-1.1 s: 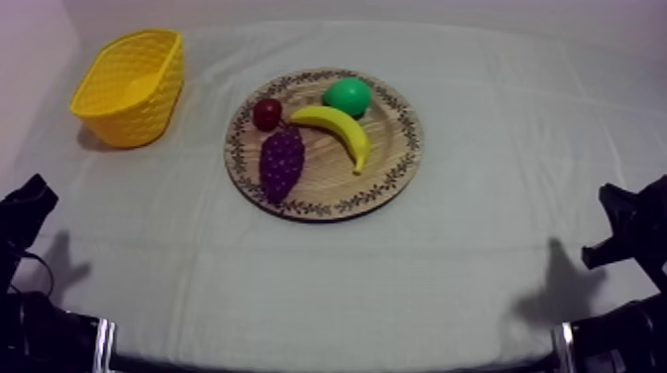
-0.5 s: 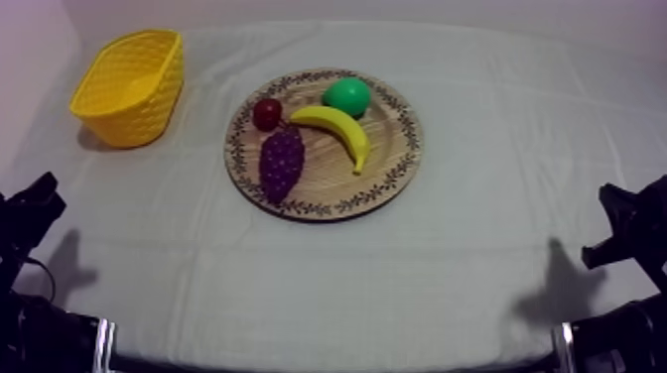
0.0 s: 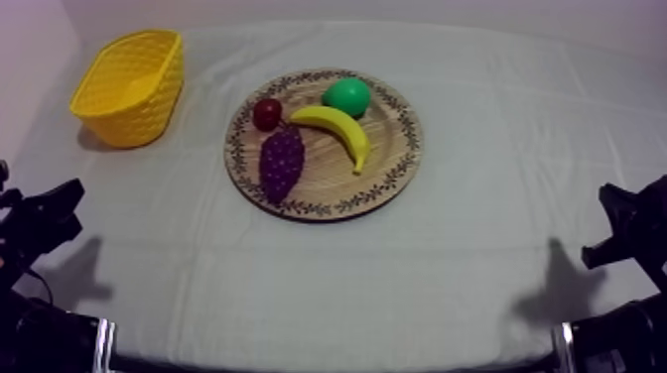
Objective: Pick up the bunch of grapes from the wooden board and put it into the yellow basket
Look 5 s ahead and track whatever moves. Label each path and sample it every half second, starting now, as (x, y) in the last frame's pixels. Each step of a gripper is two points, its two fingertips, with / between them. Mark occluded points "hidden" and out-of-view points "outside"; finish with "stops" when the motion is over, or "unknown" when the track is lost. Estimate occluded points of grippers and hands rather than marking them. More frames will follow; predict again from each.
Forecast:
robot's left gripper: (80, 193)/(80, 193) (73, 161)/(73, 161) (100, 114)/(100, 114) (177, 117)/(177, 117) (239, 130)/(242, 130) (215, 121)/(273, 130) (213, 137)/(289, 153) (236, 146)/(305, 162) (246, 149)/(308, 164) (257, 155)/(305, 167) (256, 148)/(301, 160)

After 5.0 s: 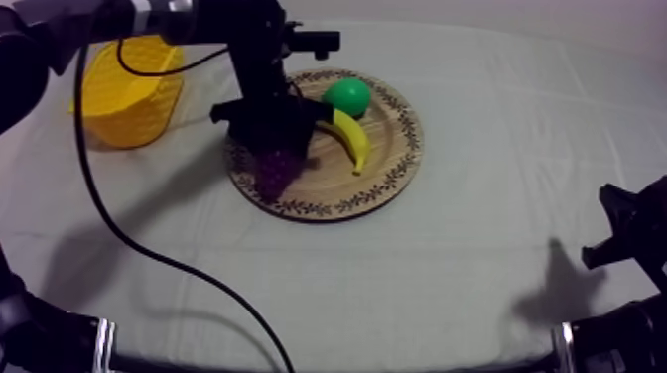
purple bunch of grapes: (277, 163) (268, 103) (222, 59) (157, 35) (122, 36) (128, 64) (134, 94) (129, 98) stops
robot's left gripper: (256, 148)/(301, 160) (244, 83)/(297, 96) (207, 50)/(258, 58) (136, 27)/(180, 26) (97, 34)/(137, 30) (109, 61)/(148, 57) (105, 77)/(157, 70) (84, 56)/(137, 47) (50, 79)/(87, 69) (42, 133)/(51, 131) (56, 195)/(57, 195)

